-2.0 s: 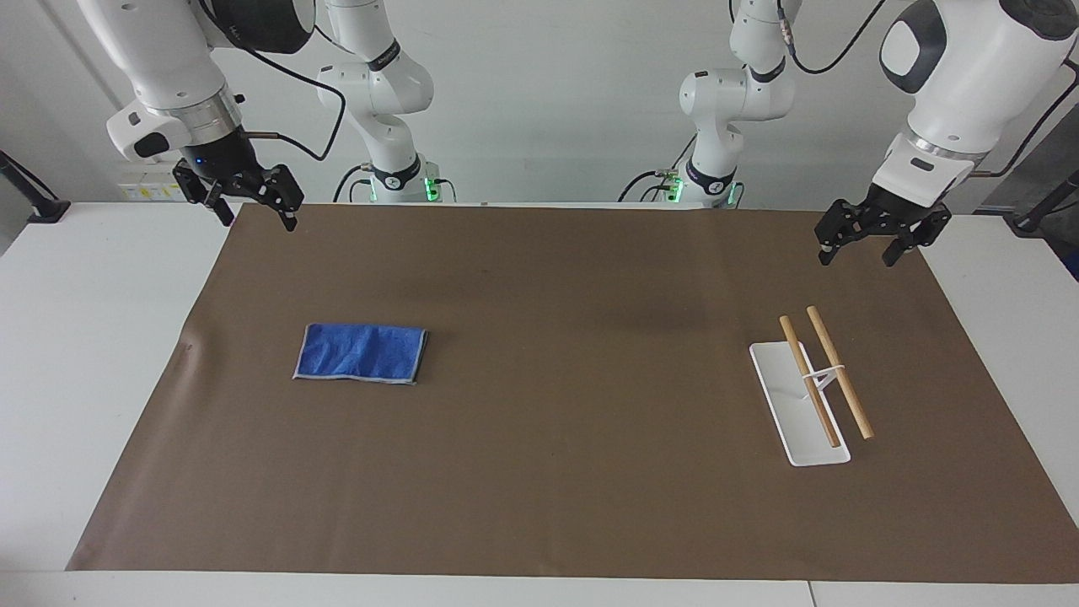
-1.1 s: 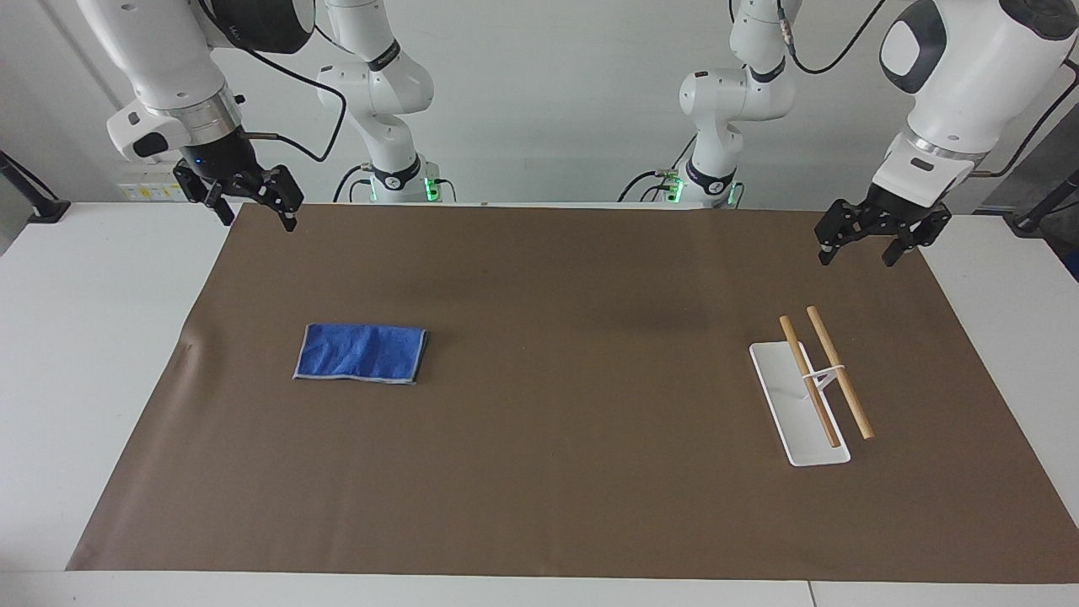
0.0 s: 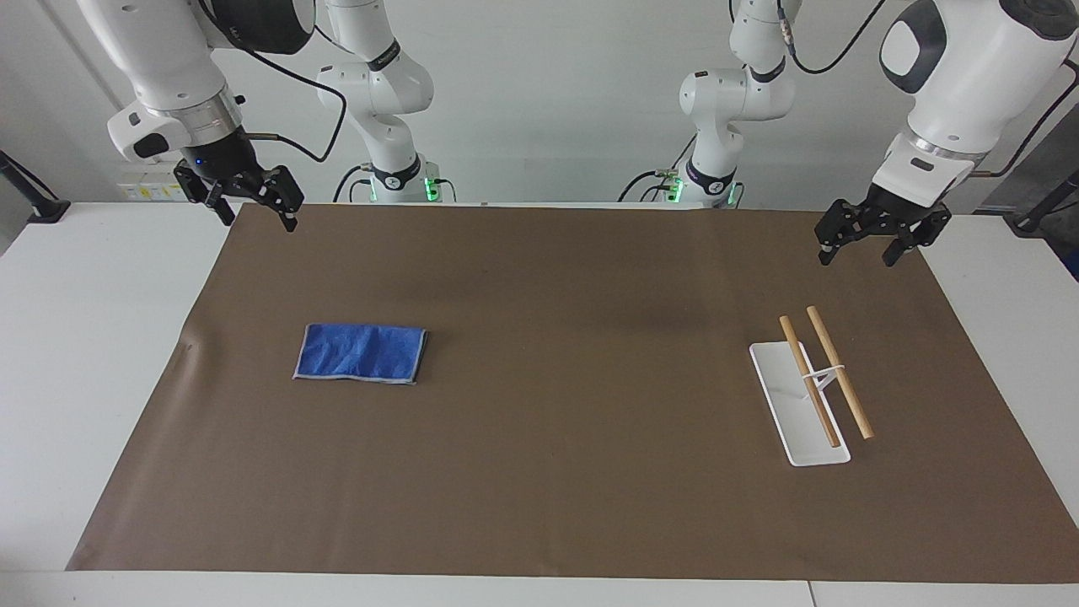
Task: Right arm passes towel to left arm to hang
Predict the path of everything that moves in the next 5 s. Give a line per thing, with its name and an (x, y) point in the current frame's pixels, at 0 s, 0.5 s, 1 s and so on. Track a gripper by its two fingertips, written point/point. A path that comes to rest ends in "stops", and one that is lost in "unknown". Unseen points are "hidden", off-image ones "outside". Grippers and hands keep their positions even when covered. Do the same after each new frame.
blue towel: (361, 352) (361, 352) (361, 352) (361, 352) (361, 352) (363, 355) (364, 364) (378, 370) (425, 371) (527, 360) (568, 343)
robot's right gripper: (232, 222)/(290, 227) (238, 245)/(295, 250) (283, 322)/(335, 325) (316, 353)/(363, 354) (325, 353)/(369, 352) (336, 356)/(364, 355) (353, 359)/(355, 359) (355, 356)/(357, 356) (411, 356)/(413, 356) (515, 349)/(516, 349) (550, 335)/(550, 336)

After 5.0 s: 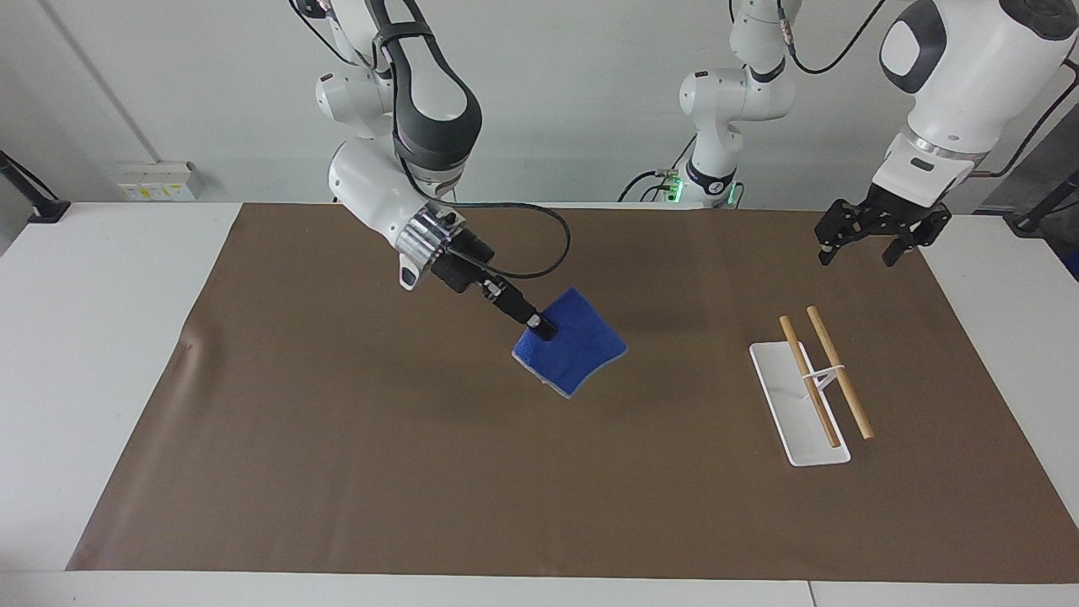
blue towel: (570, 342) (591, 330) (619, 314) (626, 310) (627, 309) (625, 312) (628, 314) (643, 319) (663, 312) (674, 306) (671, 307)
robot's left gripper: (827, 261)/(886, 261) (827, 261)/(886, 261) (827, 261)/(886, 261) (827, 261)/(886, 261) (816, 261)/(873, 260) (804, 290)/(843, 273) (782, 312)/(794, 286) (758, 310)/(749, 283) (725, 310)/(714, 284) (716, 311)/(707, 292) (710, 308)/(709, 306)
robot's right gripper: (551, 335)/(551, 335) (571, 324)/(570, 324) (595, 309)/(595, 309) (603, 306)/(602, 307) (604, 306)/(604, 306) (603, 308)/(602, 308) (606, 309)/(606, 310) (621, 316)/(620, 317) (644, 305)/(644, 306) stops

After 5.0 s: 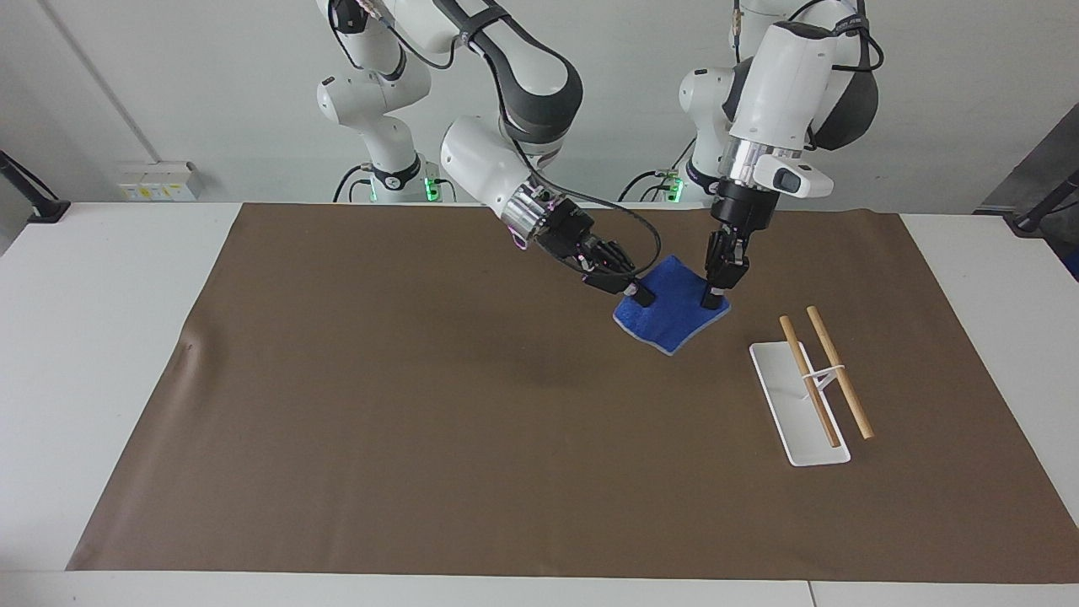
blue towel: (671, 307) (676, 310) (709, 322) (760, 333) (813, 351) (797, 369) (793, 378) (810, 388) (830, 396) (848, 395) (861, 391)
robot's left gripper: (710, 308)/(709, 307) (712, 309)/(711, 308) (733, 314)/(733, 314) (780, 324)/(780, 323) (845, 341)/(845, 341) (826, 368)/(826, 367) (827, 373)/(827, 372) (843, 388)/(843, 387) (885, 388)/(884, 388) (915, 385)/(915, 384) (926, 378)/(925, 377)
robot's right gripper: (650, 301)/(650, 302) (641, 307)/(638, 312) (575, 344)/(588, 344) (493, 381)/(533, 374) (395, 387)/(448, 382) (319, 339)/(376, 341) (266, 274)/(323, 282) (231, 216)/(286, 226) (239, 217)/(294, 227) (238, 217)/(293, 227) (249, 217)/(305, 226)

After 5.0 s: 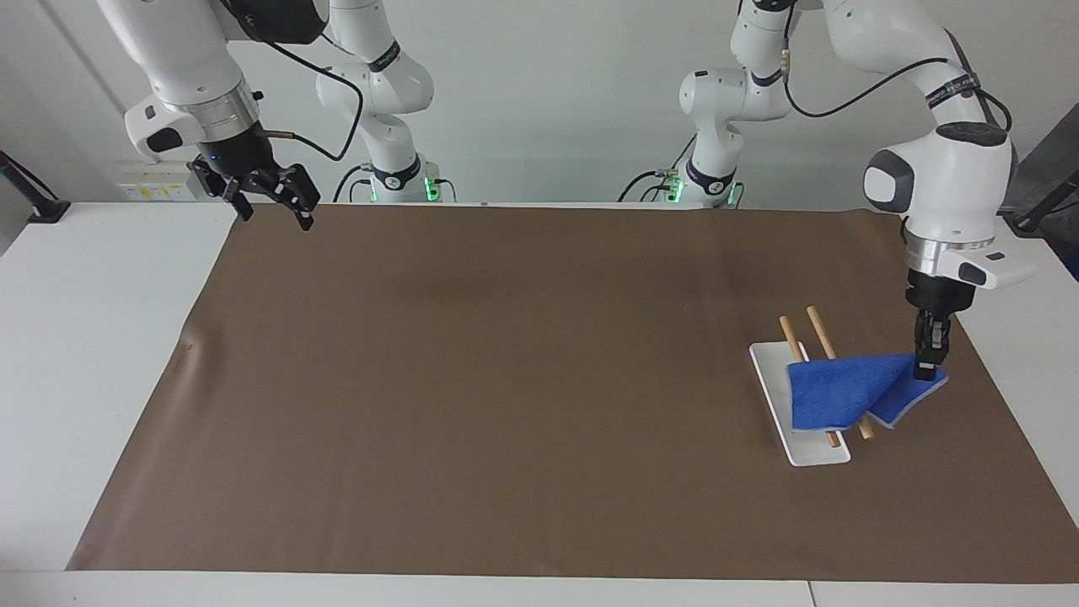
blue towel: (861, 391) (863, 388) (849, 386) (826, 395) stops
robot's left gripper: (926, 378)/(925, 377) (928, 371)/(928, 370) (913, 361)/(913, 360) (872, 357)/(872, 356) (876, 363)/(880, 348) (903, 366)/(914, 340) (914, 357)/(933, 330) (891, 324)/(918, 302) (846, 276)/(881, 259) (843, 244)/(884, 234) (843, 230)/(902, 226)

